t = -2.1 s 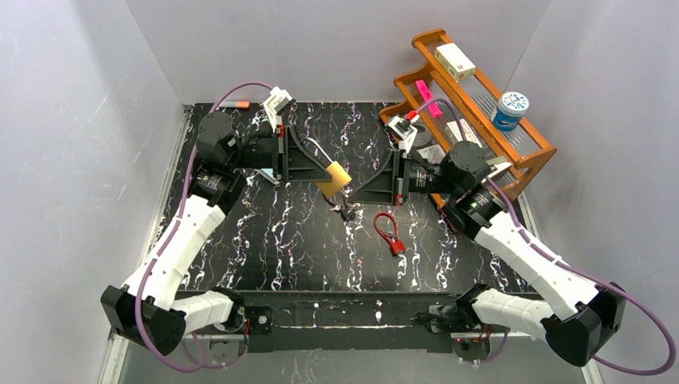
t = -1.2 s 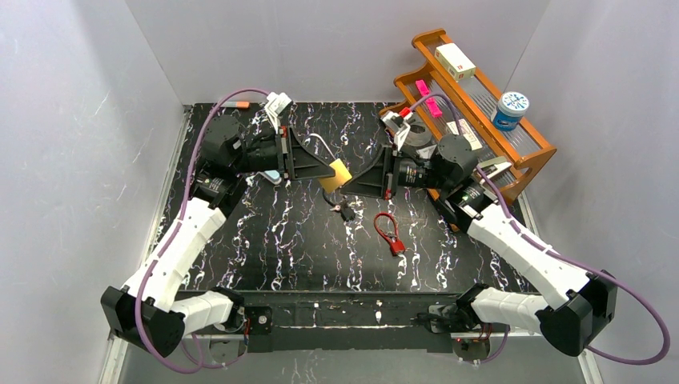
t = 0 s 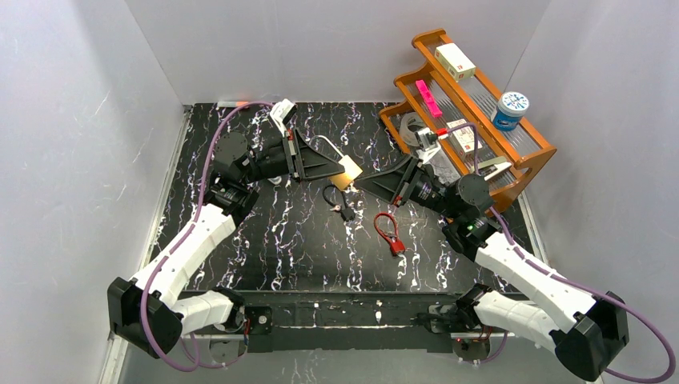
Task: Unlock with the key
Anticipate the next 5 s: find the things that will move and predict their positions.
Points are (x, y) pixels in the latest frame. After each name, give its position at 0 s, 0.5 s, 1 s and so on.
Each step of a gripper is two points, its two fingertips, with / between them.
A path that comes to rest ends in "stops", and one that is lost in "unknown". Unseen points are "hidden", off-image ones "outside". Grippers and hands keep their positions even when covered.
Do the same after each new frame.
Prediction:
brass padlock: (341, 167) (338, 160) (336, 153) (336, 149) (336, 149) (336, 161) (336, 173) (336, 172) (336, 170) stops
robot's left gripper: (342, 169)/(342, 168) (339, 163)/(339, 163) (335, 153)/(335, 153) (336, 144)/(336, 145) (338, 149)/(338, 150) (340, 164)/(340, 165) (341, 176)/(341, 176) (341, 177)/(340, 177) (340, 173)/(339, 173) stops
robot's right gripper: (355, 181)/(355, 181) (350, 175)/(350, 175) (351, 164)/(351, 164) (354, 156)/(354, 156) (376, 161)/(369, 167) (355, 174)/(367, 168) (342, 184)/(352, 176) (344, 181)/(345, 176) (338, 188)/(339, 186) (337, 186)/(338, 183) (337, 182)/(338, 180)

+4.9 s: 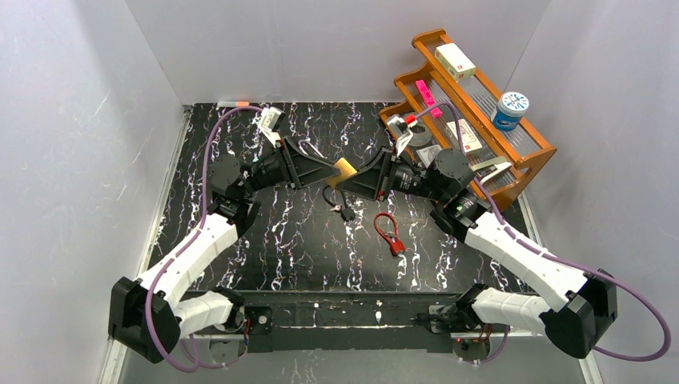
brass padlock: (335, 168) (332, 162) (318, 166) (308, 171) (314, 167) (322, 164) (327, 164) (334, 164) stops
robot's left gripper: (339, 169)/(337, 171) (330, 169)/(335, 166) (281, 186)/(303, 179) (278, 198)/(302, 187) (279, 199)/(303, 188) (280, 200)/(304, 188) (282, 201)/(306, 189) (279, 200)/(303, 188) (273, 196)/(298, 183) stops
robot's right gripper: (337, 184)/(338, 181) (336, 172)/(338, 172) (319, 178)/(323, 179) (304, 179)/(307, 181) (314, 168)/(316, 172) (324, 165)/(327, 168) (324, 158)/(337, 168) (342, 158)/(363, 164) (325, 202)/(336, 200) (328, 211)/(340, 205) (330, 210)/(338, 204)

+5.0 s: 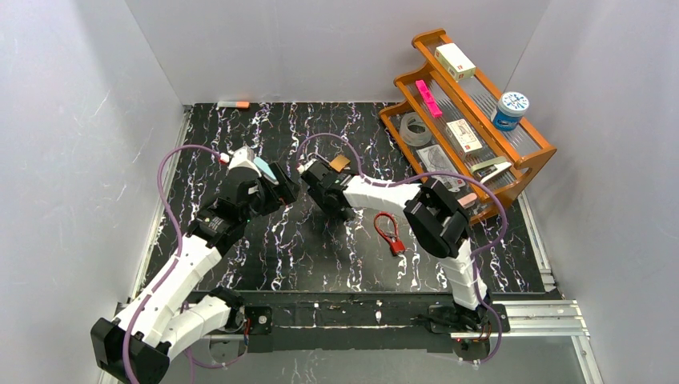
small silver keys: hidden hidden hidden (336, 207) (334, 193) (337, 168) (338, 166) (338, 165) (339, 164) (340, 173) (330, 201)
robot's left gripper: (274, 198)/(298, 185) (274, 199)/(299, 186) (274, 199)/(299, 186) (275, 202)/(299, 189) (293, 202)/(313, 193) (321, 176)/(333, 177) (337, 171)/(340, 178) (340, 172)/(343, 176) (342, 169)/(342, 169) (342, 170)/(342, 170) (329, 194)/(329, 194)
robot's right gripper: (330, 211)/(338, 205) (330, 214)/(338, 208) (331, 209)/(332, 208) (326, 203)/(327, 202) (338, 187)/(338, 187) (343, 165)/(344, 165) (345, 162)/(345, 162) (343, 163)/(343, 163) (342, 158)/(342, 159) (344, 155)/(345, 160) (356, 160)/(365, 167)

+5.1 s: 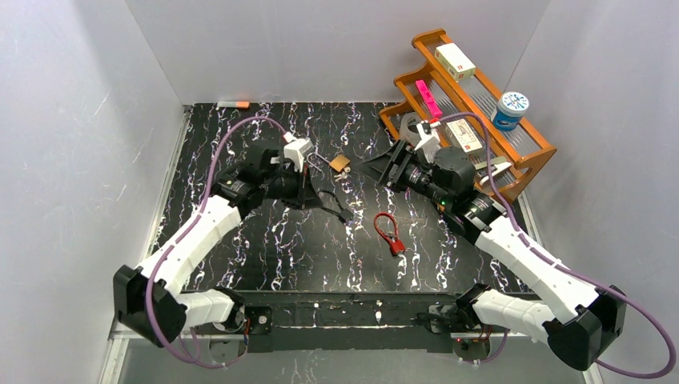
small silver keys: (323, 209) (326, 232) (328, 241) (327, 239) (326, 235) (326, 228) (332, 201) (335, 177) (337, 164) stops
robot's left gripper: (323, 204)/(323, 204) (325, 229)/(325, 229) (327, 238)/(327, 238) (328, 240)/(328, 240) (327, 240)/(327, 240) (320, 224)/(330, 237) (329, 188)/(338, 199) (328, 155)/(328, 154) (325, 149)/(324, 146) (332, 151)/(332, 149) (332, 150)/(332, 150)
robot's right gripper: (356, 166)/(367, 171) (333, 201)/(341, 197) (329, 229)/(330, 223) (327, 228)/(327, 227) (326, 230)/(326, 230) (328, 222)/(328, 222) (343, 188)/(343, 188) (354, 160)/(354, 160) (344, 157)/(344, 157) stops

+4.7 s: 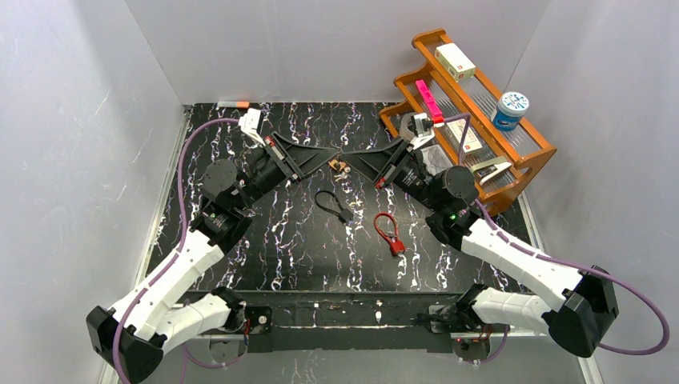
small silver keys: (338, 161) (338, 160) (339, 159) (341, 162) (343, 166) (346, 169) (342, 190) (341, 201) stops
robot's left gripper: (332, 151)/(332, 150) (332, 151)/(332, 151) (332, 151)/(332, 150) (332, 151)/(332, 150) (332, 150)/(332, 150) (342, 158)/(342, 158) (342, 183)/(342, 183) (341, 188)/(341, 188) stops
robot's right gripper: (342, 155)/(342, 155) (343, 153)/(343, 153) (345, 150)/(345, 150) (345, 151)/(345, 151) (344, 152)/(344, 152) (354, 160)/(356, 157) (344, 184)/(346, 175) (344, 195)/(345, 189) (344, 195)/(344, 190) stops

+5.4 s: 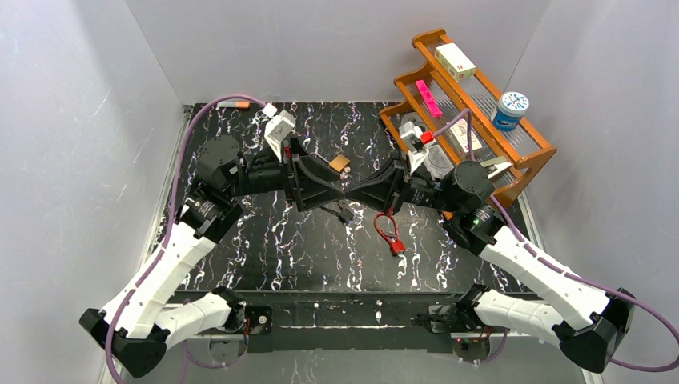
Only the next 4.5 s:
small silver keys: (341, 203) (347, 192) (377, 202) (394, 216) (393, 225) (389, 229) (385, 233) (382, 235) (375, 235) (358, 232)
robot's left gripper: (338, 179)/(341, 192) (291, 154)/(315, 152) (307, 202)/(333, 191) (334, 218)/(356, 211) (331, 215)/(349, 209) (332, 219)/(348, 215) (335, 221)/(343, 219) (334, 220)/(345, 220) (333, 223)/(340, 222) (323, 188)/(330, 183)
robot's right gripper: (344, 192)/(344, 192) (350, 183)/(350, 183) (380, 186)/(380, 186) (398, 207)/(398, 207) (400, 219)/(400, 219) (395, 222)/(395, 222) (389, 224)/(389, 224) (384, 228)/(384, 228) (379, 228)/(379, 228) (362, 227)/(362, 227)

